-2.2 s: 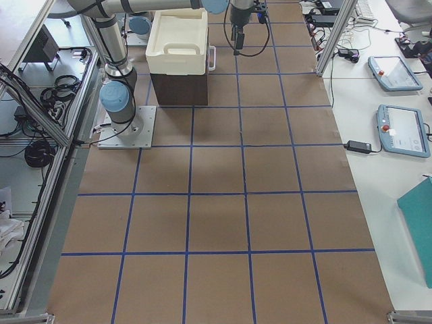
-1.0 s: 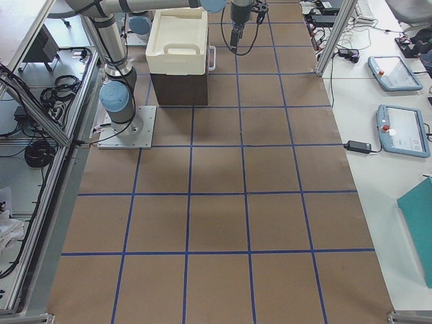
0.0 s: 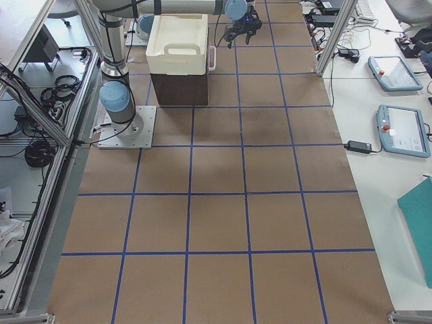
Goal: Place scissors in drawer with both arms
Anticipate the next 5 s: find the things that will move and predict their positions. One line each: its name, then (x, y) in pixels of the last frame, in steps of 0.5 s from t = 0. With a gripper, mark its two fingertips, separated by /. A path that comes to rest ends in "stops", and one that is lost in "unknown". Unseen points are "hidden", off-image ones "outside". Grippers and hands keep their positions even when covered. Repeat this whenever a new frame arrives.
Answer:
robot's left gripper: outside outside/(247, 2) (260, 6)/(247, 7) (259, 8)/(247, 9) (258, 10)/(246, 11) (257, 11)/(247, 12) (254, 12)/(249, 13) (254, 12)/(250, 12) (257, 9)/(252, 9) (259, 6)/(254, 7) (262, 6)/(256, 6)
robot's right gripper: (246, 44)/(230, 48) (242, 50)/(225, 50) (238, 53)/(221, 51) (231, 57)/(215, 52) (227, 59)/(211, 54) (225, 62)/(210, 56) (225, 63)/(210, 56) (225, 63)/(210, 57) (225, 65)/(210, 58) stops

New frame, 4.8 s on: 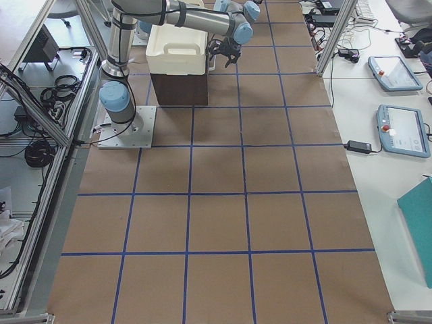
wooden drawer with white handle: (192, 59) (195, 60) (201, 61) (207, 61) (213, 62) (217, 62) (221, 63) (224, 63) stops
robot's left gripper: (261, 5)/(256, 5) (260, 11)/(255, 11) (253, 18)/(248, 18) (251, 20)/(245, 20) stops
robot's right gripper: (225, 67)/(210, 60) (233, 66)/(218, 61) (239, 65)/(223, 62) (244, 64)/(229, 62) (250, 65)/(235, 64) (256, 65)/(241, 65) (259, 65)/(244, 65) (262, 65)/(247, 66) (265, 65)/(250, 66) (266, 58)/(250, 60) (269, 51)/(254, 56)

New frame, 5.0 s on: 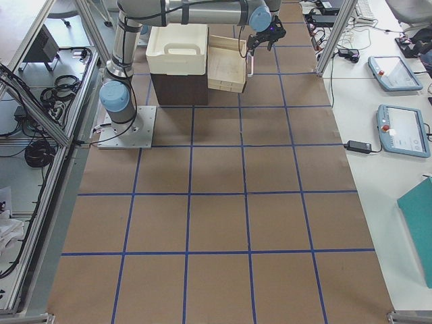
orange-handled scissors: hidden hidden hidden hidden (225, 45) (224, 51) (223, 53) (223, 55) (222, 56) stops
robot's left gripper: (249, 22)/(243, 21) (247, 19)/(241, 19) (236, 28)/(229, 28) (229, 41)/(223, 40) (230, 48)/(223, 48) (228, 54)/(222, 53) (227, 56)/(221, 56) (227, 58)/(220, 58) (226, 59)/(220, 59) (229, 59)/(218, 58) (233, 53)/(217, 52)
robot's right gripper: (268, 51)/(253, 56) (269, 51)/(259, 61) (266, 47)/(263, 61) (267, 49)/(264, 63) (267, 51)/(264, 65) (266, 52)/(264, 66) (265, 53)/(263, 67) (263, 50)/(261, 64) (255, 47)/(255, 61) (252, 46)/(253, 60) (251, 45)/(252, 58)

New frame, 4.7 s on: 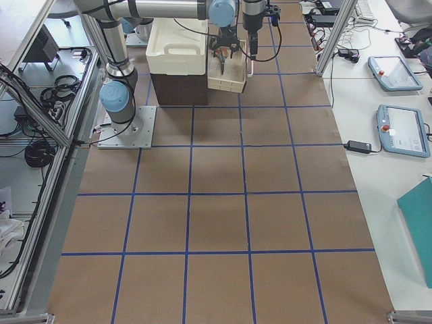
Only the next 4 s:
robot's left gripper: (231, 57)/(216, 56) (235, 46)/(219, 46) (243, 17)/(228, 21) outside outside stops
robot's right gripper: (252, 46)/(253, 60) (250, 44)/(251, 57) (243, 39)/(243, 53) (238, 37)/(239, 51) stops

